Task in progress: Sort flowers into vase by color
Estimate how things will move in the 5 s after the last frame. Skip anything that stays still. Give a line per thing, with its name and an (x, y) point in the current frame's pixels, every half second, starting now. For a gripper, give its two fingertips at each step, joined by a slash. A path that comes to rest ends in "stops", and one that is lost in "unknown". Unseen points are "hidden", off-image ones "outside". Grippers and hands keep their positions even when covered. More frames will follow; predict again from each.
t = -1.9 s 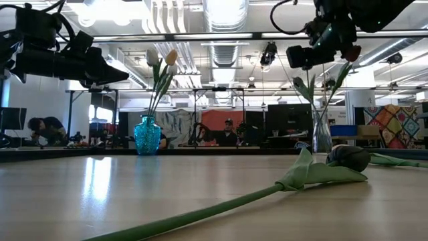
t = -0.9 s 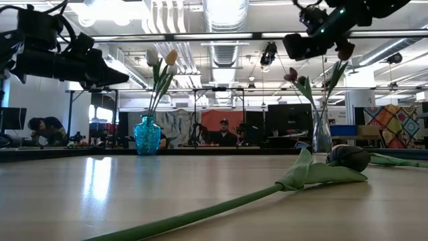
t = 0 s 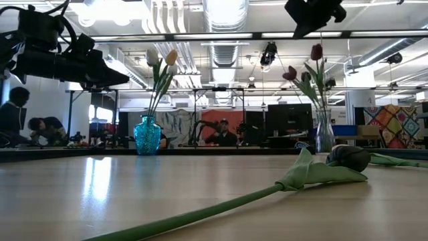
pale pink tulip: (391, 161) (391, 161) (391, 161) (391, 161) (370, 142) (341, 118) (259, 67) (200, 57) (175, 51) (171, 50) (171, 50)
robot's left gripper: (128, 81)/(130, 80) (128, 81)/(130, 80) (129, 81)/(130, 80) (129, 85)/(131, 84) (131, 85)/(132, 83) (133, 68)/(133, 65) (133, 56)/(131, 53) (137, 43)/(134, 39) (159, 43)/(154, 36) (177, 40)/(172, 33) (178, 29)/(175, 25)
robot's right gripper: (294, 39)/(294, 39) (301, 48)/(306, 49) (361, 99)/(369, 101) (376, 148)/(388, 148) (375, 167)/(378, 166) (314, 110)/(314, 111) (244, 43)/(244, 43) (190, 20)/(191, 20) (164, 18)/(165, 18) stops

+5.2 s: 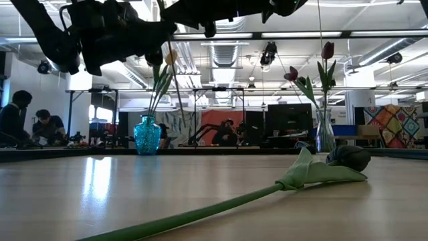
pale pink tulip: (171, 50) (168, 49) (162, 43) (140, 19) (136, 35) (143, 57) (149, 79) (153, 92) (154, 98) stops
robot's left gripper: (177, 27)/(176, 26) (179, 34)/(179, 34) (168, 23)/(168, 23) (148, 11)/(148, 11) (144, 33)/(144, 33) (152, 49)/(152, 49) (157, 63)/(157, 63) (159, 74)/(160, 73) (157, 75)/(159, 73) (144, 62)/(145, 61) (135, 39)/(134, 37)
robot's right gripper: (165, 15)/(165, 15) (166, 14)/(171, 18) (180, 9)/(184, 13) (185, 25)/(185, 25) (185, 26)/(185, 26) (185, 26)/(185, 26) (185, 26)/(185, 26) (185, 26)/(185, 26) (185, 28)/(185, 28) (186, 30)/(186, 30) (188, 55)/(189, 55)

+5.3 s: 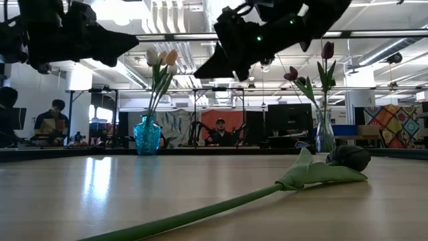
dark purple tulip: (262, 192) (262, 192) (262, 192) (262, 192) (272, 192) (298, 193) (323, 194) (344, 194) (282, 185) (214, 155) (182, 98)
robot's left gripper: (139, 41)/(138, 39) (145, 65)/(143, 62) (139, 101)/(137, 98) (151, 121)/(149, 119) (217, 139)/(218, 136) (273, 160)/(285, 152) (308, 173)/(331, 169) (328, 173)/(362, 166) (325, 185)/(330, 186) (235, 160)/(235, 160) (192, 70)/(192, 70)
robot's right gripper: (195, 74)/(196, 74) (200, 82)/(200, 82) (201, 79)/(201, 79) (209, 69)/(209, 69) (267, 57)/(267, 57) (290, 56)/(290, 56) (292, 61)/(292, 61) (292, 61)/(292, 62) (291, 62)/(291, 63) (289, 64)/(289, 64) (287, 74)/(287, 74)

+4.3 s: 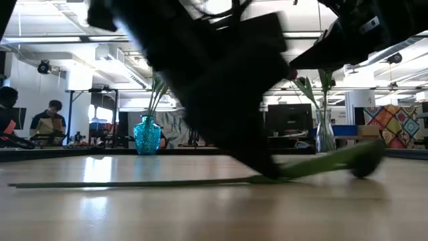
dark purple tulip: (227, 178) (195, 121) (172, 74) (189, 71) (207, 68) (221, 51) (274, 20) (301, 16) (310, 42) (314, 64) (318, 74)
robot's left gripper: (275, 173)/(275, 174) (209, 109)/(209, 109) (191, 51)/(191, 51) (219, 45)/(219, 45) (219, 44)/(219, 44) (215, 56)/(214, 54) (207, 69)/(204, 65) stops
robot's right gripper: (291, 63)/(291, 63) (290, 70)/(290, 70) (258, 58)/(259, 59) (226, 16)/(230, 27) (221, 22)/(226, 29) (223, 19)/(223, 19) outside outside (306, 23)/(306, 23) (311, 36)/(311, 36) (310, 45)/(311, 45)

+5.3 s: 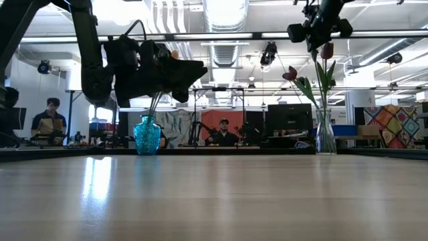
dark purple tulip: (318, 80) (318, 92) (319, 100) (319, 102) stops
robot's left gripper: (207, 70)/(204, 65) (207, 70)/(204, 65) (207, 69)/(204, 65) (207, 69)/(204, 65) (207, 69)/(204, 65) (205, 62)/(203, 59) (203, 58)/(203, 58) (203, 58)/(203, 58) (203, 58)/(203, 58) (201, 59)/(201, 59) (196, 70)/(196, 70)
robot's right gripper: (309, 51)/(310, 51) (309, 62)/(309, 62) (311, 70)/(311, 70) (312, 70)/(312, 70) (308, 72)/(315, 70) (307, 56)/(312, 55) (309, 30)/(309, 30) (336, 37)/(336, 37) (316, 52)/(316, 52) (288, 42)/(288, 42) (257, 53)/(257, 53)

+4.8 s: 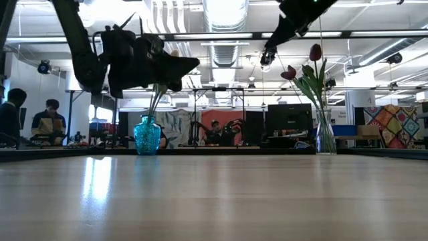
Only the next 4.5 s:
robot's left gripper: (199, 61)/(199, 61) (185, 79)/(185, 79) (160, 89)/(160, 89) (139, 91)/(139, 91) (130, 84)/(130, 84) (116, 74)/(116, 74) (116, 77)/(116, 77) (117, 84)/(117, 84) (118, 88)/(118, 88) (118, 90)/(118, 90)
robot's right gripper: (267, 47)/(267, 47) (255, 63)/(255, 63) (274, 79)/(274, 79) (307, 82)/(307, 82) (320, 90)/(320, 90) (325, 89)/(325, 89) (326, 85)/(326, 85) (326, 90)/(326, 90) stops

